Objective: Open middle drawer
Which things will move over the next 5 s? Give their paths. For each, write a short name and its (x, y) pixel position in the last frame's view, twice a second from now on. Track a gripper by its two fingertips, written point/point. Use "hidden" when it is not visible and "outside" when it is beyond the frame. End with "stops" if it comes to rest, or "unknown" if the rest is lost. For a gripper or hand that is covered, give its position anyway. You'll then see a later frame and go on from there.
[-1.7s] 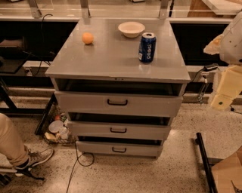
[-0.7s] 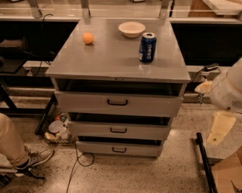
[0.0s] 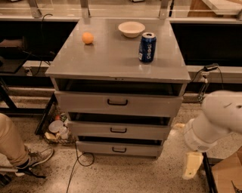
robot gripper: (174, 127)/(186, 177) (173, 126)/(186, 176) (170, 125)/(179, 172) (165, 125)/(171, 166) (161, 125)/(165, 162) (159, 126)/(164, 162) (153, 125)/(159, 160) (147, 123)/(153, 158) (145, 121)/(150, 155) (142, 120)/(146, 151) (140, 121)/(141, 147)

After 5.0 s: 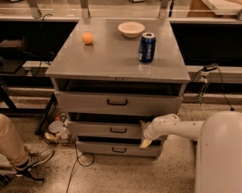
grey drawer with black handle: (119, 126) (118, 128) (118, 129) (118, 129) (118, 130) (118, 132) stops
robot gripper: (140, 121)/(141, 147) (140, 124)/(141, 140) (140, 125)/(140, 138) (140, 126)/(140, 139) (141, 127)/(141, 140) (141, 131)/(141, 144) (141, 132)/(141, 146) (141, 132)/(141, 146) (141, 132)/(141, 146) (141, 132)/(141, 146) (141, 130)/(142, 151)

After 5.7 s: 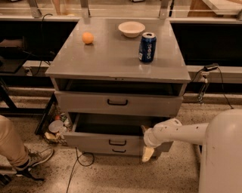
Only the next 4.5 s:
grey drawer with black handle: (118, 133) (118, 134) (118, 134) (118, 137) (118, 139) (117, 142) (117, 145) (117, 146) stops
robot gripper: (142, 126)/(144, 161) (142, 129)/(144, 161) (143, 135)/(143, 157) (144, 140)/(144, 159) (145, 145)/(144, 161) (146, 151)/(145, 165) (147, 155)/(145, 170) (147, 159)/(145, 175) (147, 162)/(146, 177) (149, 159)/(146, 179)

